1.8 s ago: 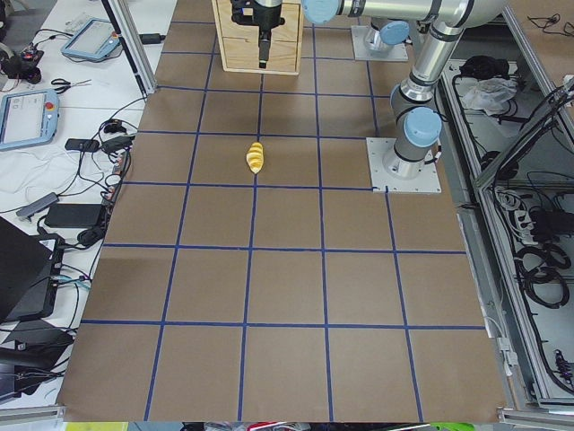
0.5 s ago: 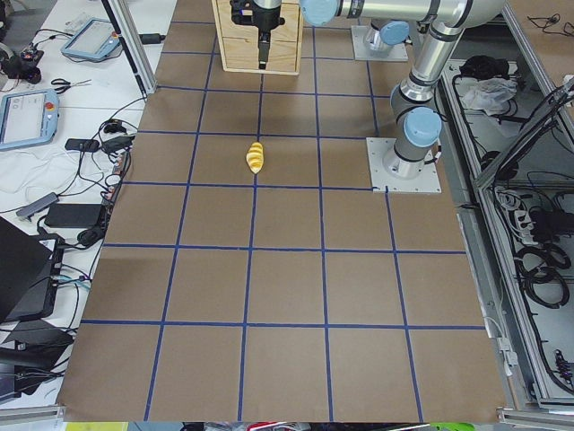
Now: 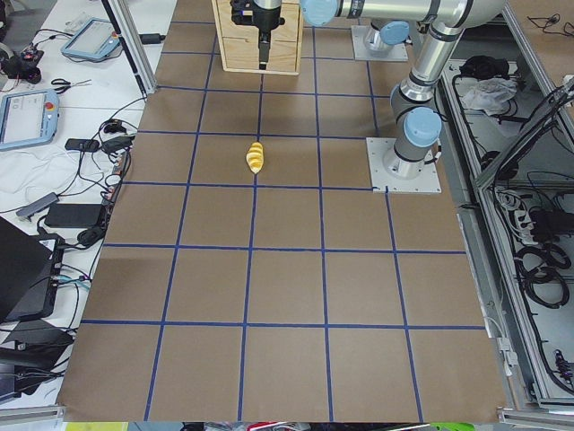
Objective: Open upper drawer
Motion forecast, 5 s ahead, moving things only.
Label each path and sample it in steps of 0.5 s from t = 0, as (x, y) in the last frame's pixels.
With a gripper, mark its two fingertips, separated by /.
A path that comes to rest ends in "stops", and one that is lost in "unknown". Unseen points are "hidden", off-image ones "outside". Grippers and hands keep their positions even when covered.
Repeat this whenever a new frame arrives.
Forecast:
robot's left gripper: (265, 71)/(264, 51) (264, 71)/(263, 51) (262, 68)/(261, 48) (258, 56)/(256, 34) (261, 41)/(258, 18) (259, 34)/(257, 11) (257, 35)/(257, 12) (257, 37)/(256, 14) (257, 41)/(257, 19) (258, 44)/(258, 22) (256, 46)/(257, 25)

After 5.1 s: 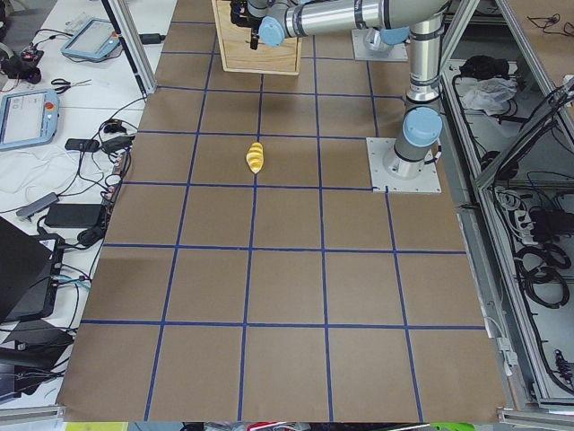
wooden upper drawer with black handle: (259, 9) (259, 12) (258, 16) (257, 19) (257, 27) (256, 32) (255, 37) stops
robot's left gripper: (255, 47)/(257, 26) (253, 48)/(256, 28) (252, 52)/(256, 32) (252, 59)/(256, 39) (252, 67)/(254, 46) (253, 73)/(254, 52) (253, 78)/(253, 57) (254, 83)/(254, 62) (257, 72)/(257, 51) (265, 67)/(267, 48) (273, 56)/(274, 38)

